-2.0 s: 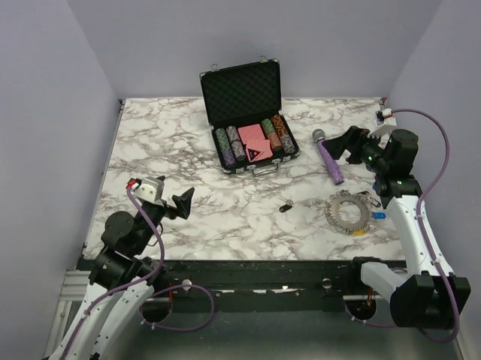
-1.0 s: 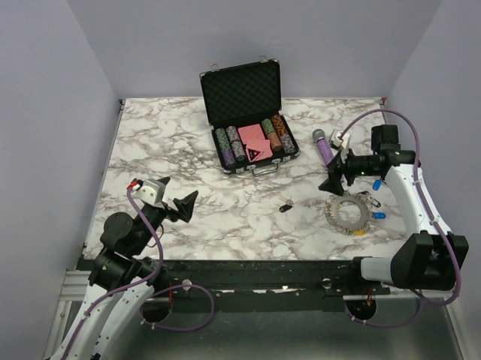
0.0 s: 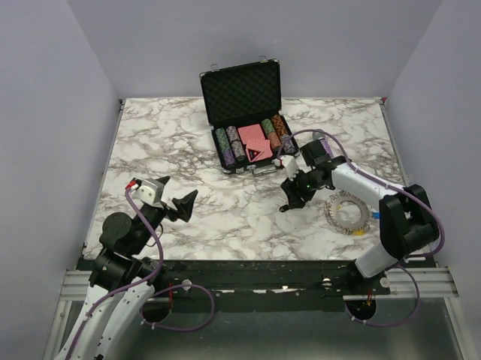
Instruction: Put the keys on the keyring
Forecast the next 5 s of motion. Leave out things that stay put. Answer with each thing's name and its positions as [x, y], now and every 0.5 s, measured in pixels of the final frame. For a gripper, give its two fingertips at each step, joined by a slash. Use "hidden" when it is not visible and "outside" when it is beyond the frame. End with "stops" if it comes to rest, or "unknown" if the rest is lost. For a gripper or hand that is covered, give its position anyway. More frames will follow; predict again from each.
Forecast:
key with black tag: [286, 207] [286, 207] [286, 207] [284, 212] [281, 221] [281, 230] [281, 236] [281, 237] [281, 236] [279, 234] [265, 233]
robot's left gripper: [171, 177]/[197, 189] [171, 177]/[197, 189] [171, 177]/[197, 189] [173, 177]/[199, 190] [214, 191]/[225, 211] [258, 228]/[261, 247] [271, 232]/[273, 240] [278, 234]/[279, 239] [281, 234]/[281, 234] [278, 231]/[278, 231] [262, 229]/[262, 229]
robot's right gripper: [290, 207]/[296, 198] [292, 209]/[296, 203] [292, 206]/[293, 204] [292, 204]/[292, 204] [281, 209]/[281, 209] [281, 230]/[281, 230] [281, 234]/[281, 234] [281, 234]/[281, 234] [281, 233]/[281, 233] [280, 232]/[279, 231] [274, 226]/[271, 221]

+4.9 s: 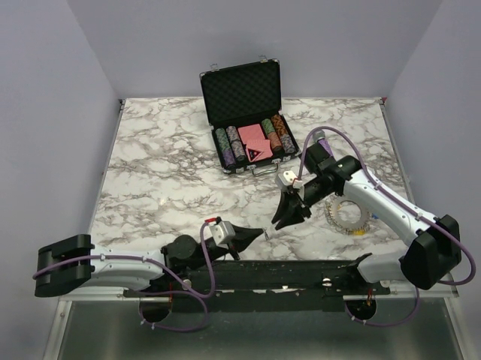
key with black tag: [265, 233] [267, 230] [266, 228] [266, 227] [267, 227] [273, 228] stops
robot's left gripper: [263, 230]/[263, 230] [266, 228]/[266, 228] [264, 225]/[264, 225] [264, 224]/[264, 224] [265, 223]/[265, 223] [246, 206]/[258, 224] [256, 218]/[267, 236] [266, 218]/[272, 227] [268, 218]/[273, 227] [270, 223]/[272, 226] [272, 224]/[272, 225]

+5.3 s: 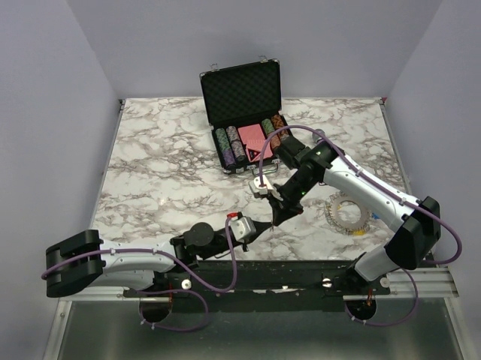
key with black tag: [272, 227] [262, 228] [264, 224] [266, 224] [267, 224] [268, 224] [270, 225] [273, 225] stops
robot's left gripper: [272, 223]/[272, 223] [260, 226]/[260, 226] [264, 222]/[264, 222] [266, 222]/[266, 222] [266, 221]/[266, 221] [267, 221]/[267, 221] [260, 217]/[268, 227] [236, 207]/[250, 230] [243, 221]/[256, 244] [265, 218]/[272, 229] [272, 220]/[277, 229]
robot's right gripper: [274, 225]/[274, 224] [277, 221]/[274, 214] [271, 222]/[268, 216] [269, 221]/[267, 217] [269, 222]/[268, 220] [268, 221]/[268, 221] [269, 220]/[269, 220] [275, 220]/[275, 220] stops

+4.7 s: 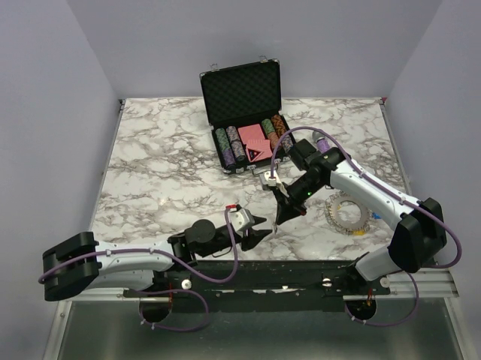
key with black tag: [277, 226] [277, 226] [277, 227] [277, 227] [275, 227] [274, 226] [275, 225] [292, 219] [313, 213] [320, 217] [319, 218]
robot's left gripper: [267, 220]/[273, 230] [274, 220]/[278, 228] [276, 223]/[277, 226] [277, 224]/[277, 225] [275, 223]/[275, 223] [273, 222]/[273, 222] [269, 216]/[273, 223] [235, 201]/[251, 224] [198, 199]/[218, 222] [196, 203]/[215, 227] [196, 203]/[215, 228]
robot's right gripper: [277, 223]/[277, 223] [276, 223]/[276, 223] [276, 224]/[276, 224] [277, 224]/[277, 224] [276, 225]/[276, 225] [275, 225]/[274, 223] [274, 223]/[274, 223] [291, 212]/[291, 212] [317, 211]/[317, 211] [324, 214]/[324, 214] [323, 215]/[323, 215]

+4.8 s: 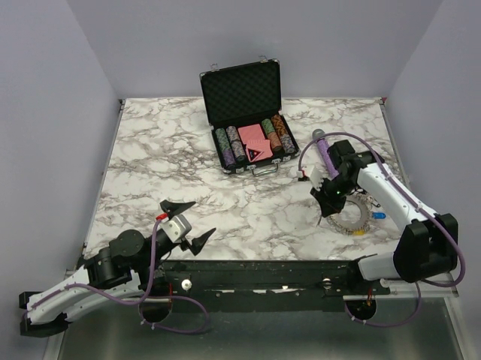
key with black tag: [320, 220] [317, 215] [312, 211] [306, 210] [302, 209] [299, 209] [295, 208] [292, 208] stops
robot's right gripper: [324, 215]/[324, 215] [321, 214]/[321, 214] [315, 208]/[315, 208] [307, 205]/[307, 205] [299, 204]/[299, 204] [295, 204]/[295, 204] [292, 204]/[292, 204] [287, 207]/[287, 207] [284, 208]/[284, 208] [283, 208]/[283, 208] [283, 207]/[285, 204]

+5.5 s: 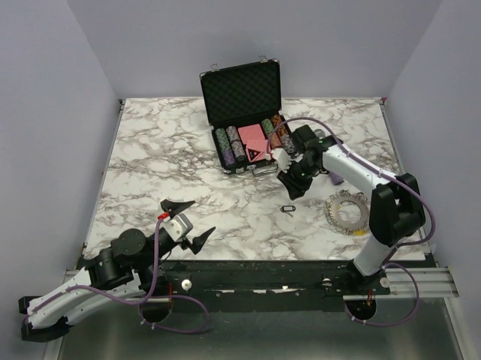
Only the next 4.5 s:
robot's right gripper: [292, 198]/[295, 193] [312, 191]/[316, 185] [337, 187]/[343, 182] [343, 187]/[349, 183] [343, 189]/[348, 185] [345, 190]/[351, 186] [347, 196]/[352, 191] stops

